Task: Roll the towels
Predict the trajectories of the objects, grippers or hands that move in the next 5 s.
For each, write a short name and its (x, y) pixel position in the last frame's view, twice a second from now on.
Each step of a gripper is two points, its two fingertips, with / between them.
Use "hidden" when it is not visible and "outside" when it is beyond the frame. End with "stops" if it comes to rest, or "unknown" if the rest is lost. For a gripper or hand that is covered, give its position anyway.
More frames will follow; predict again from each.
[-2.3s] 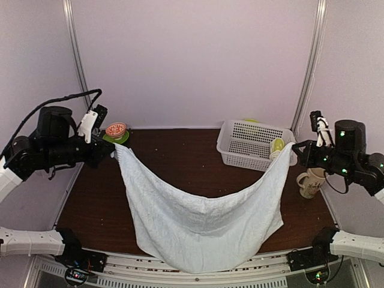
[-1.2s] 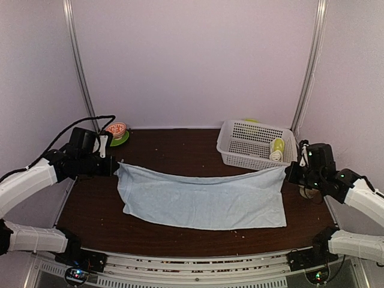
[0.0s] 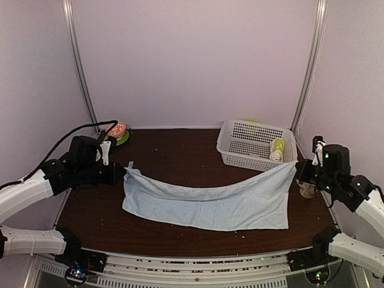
light blue towel: (213, 202) (209, 200) (205, 198) (198, 187) (195, 210) (207, 220) (206, 215) (206, 212) (206, 206) (206, 201) (212, 201)
rolled green and white towel: (277, 149) (277, 149) (277, 149) (277, 149) (277, 149) (277, 149) (277, 149) (276, 148) (275, 142) stops
robot's left gripper: (125, 171)/(125, 171) (131, 155)/(131, 155) (124, 168)/(124, 168) (72, 125)/(72, 125) (112, 151)/(112, 151) (124, 173)/(124, 173) (124, 167)/(124, 167) (125, 169)/(125, 169) (127, 167)/(127, 167) (122, 162)/(122, 162) (125, 173)/(125, 173)
robot's right gripper: (297, 164)/(297, 164) (297, 165)/(297, 165) (293, 182)/(293, 182) (327, 130)/(327, 130) (301, 135)/(301, 135) (283, 173)/(283, 173) (280, 175)/(280, 175) (276, 165)/(276, 165) (274, 155)/(274, 155) (281, 156)/(281, 156) (296, 149)/(296, 149)

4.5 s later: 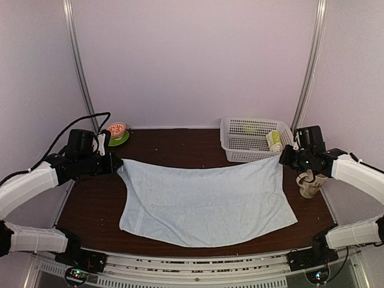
light blue towel: (206, 201) (211, 200) (207, 195) (203, 197) (206, 205) (210, 207) (209, 204) (208, 210) (207, 211) (204, 208) (203, 200)
robot's left gripper: (122, 163)/(122, 163) (126, 173)/(126, 173) (117, 161)/(117, 161) (112, 166)/(112, 166) (121, 180)/(121, 180) (117, 188)/(117, 188) (112, 170)/(112, 170) (115, 198)/(115, 198) (117, 203)/(117, 203) (114, 173)/(114, 173) (120, 163)/(120, 163)
robot's right gripper: (282, 157)/(282, 157) (297, 148)/(297, 148) (297, 149)/(297, 149) (290, 155)/(290, 155) (298, 166)/(298, 166) (303, 165)/(303, 165) (302, 158)/(302, 158) (298, 179)/(298, 179) (296, 188)/(296, 188) (296, 177)/(296, 177) (292, 163)/(292, 163)

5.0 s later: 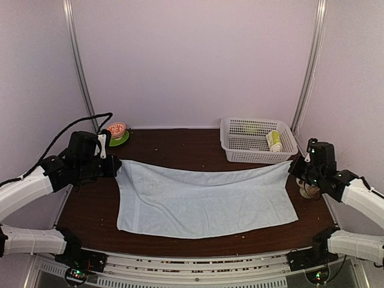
light blue towel: (203, 200) (205, 199) (211, 207) (211, 211) (209, 212) (208, 213) stops
robot's left gripper: (120, 163)/(120, 163) (117, 168)/(117, 168) (117, 188)/(117, 188) (117, 197)/(117, 197) (116, 201)/(116, 201) (116, 207)/(116, 207) (117, 210)/(117, 210) (118, 216)/(122, 216) (112, 202)/(122, 200) (151, 191)/(160, 190) (151, 211)/(155, 212)
robot's right gripper: (292, 163)/(292, 163) (291, 155)/(291, 155) (294, 167)/(294, 167) (295, 176)/(295, 176) (297, 182)/(297, 182) (298, 186)/(298, 186) (299, 193)/(299, 193) (298, 197)/(302, 201) (287, 190)/(295, 196) (265, 201)/(276, 204) (253, 187)/(266, 190)

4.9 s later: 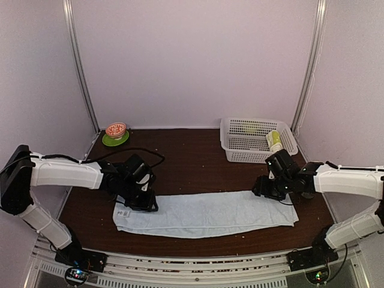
light blue towel: (206, 214) (196, 212) (184, 213) (181, 213) (181, 213) (183, 212) (189, 208) (193, 207) (193, 207) (202, 206) (206, 205)
robot's left gripper: (151, 209)/(157, 209) (134, 213)/(134, 213) (117, 212)/(117, 212) (117, 199)/(126, 198) (116, 193)/(126, 191) (115, 193)/(125, 191) (115, 194)/(126, 192) (111, 198)/(122, 196) (110, 203)/(120, 200) (116, 207)/(126, 205) (109, 213)/(119, 210)
robot's right gripper: (253, 189)/(266, 192) (261, 187)/(273, 190) (257, 190)/(268, 192) (259, 188)/(268, 189) (261, 197)/(267, 198) (266, 196)/(266, 196) (270, 182)/(270, 182) (266, 179)/(276, 179) (227, 202)/(236, 200) (243, 203)/(252, 202) (246, 202)/(256, 201)

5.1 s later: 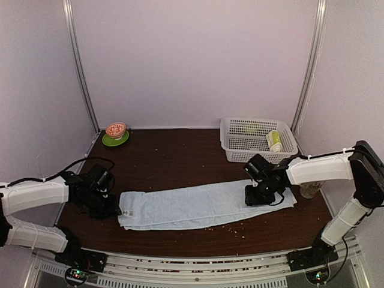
robot's left gripper: (110, 216)/(121, 212) (122, 216)/(122, 216) (130, 210)/(131, 210) (123, 222)/(123, 222) (121, 226)/(121, 226) (122, 223)/(122, 223) stops
robot's right gripper: (246, 201)/(256, 201) (238, 192)/(249, 192) (237, 194)/(247, 194) (235, 195)/(245, 195) (234, 202)/(244, 201) (219, 212)/(231, 208) (213, 213)/(225, 208) (206, 212)/(214, 208) (209, 214)/(211, 213) (210, 209)/(211, 209) (209, 210)/(212, 209)

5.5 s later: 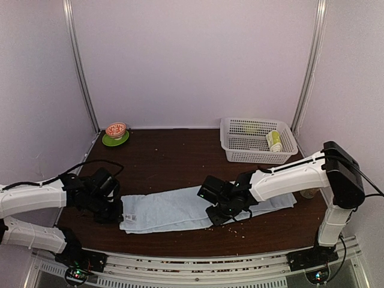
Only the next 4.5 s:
robot's right gripper: (211, 220)/(222, 214) (213, 217)/(220, 212) (214, 215)/(215, 214) (214, 210)/(215, 209) (215, 210)/(216, 209) (208, 219)/(215, 211) (210, 215)/(216, 207) (210, 209)/(212, 207) (213, 205)/(213, 205) (216, 216)/(216, 216)

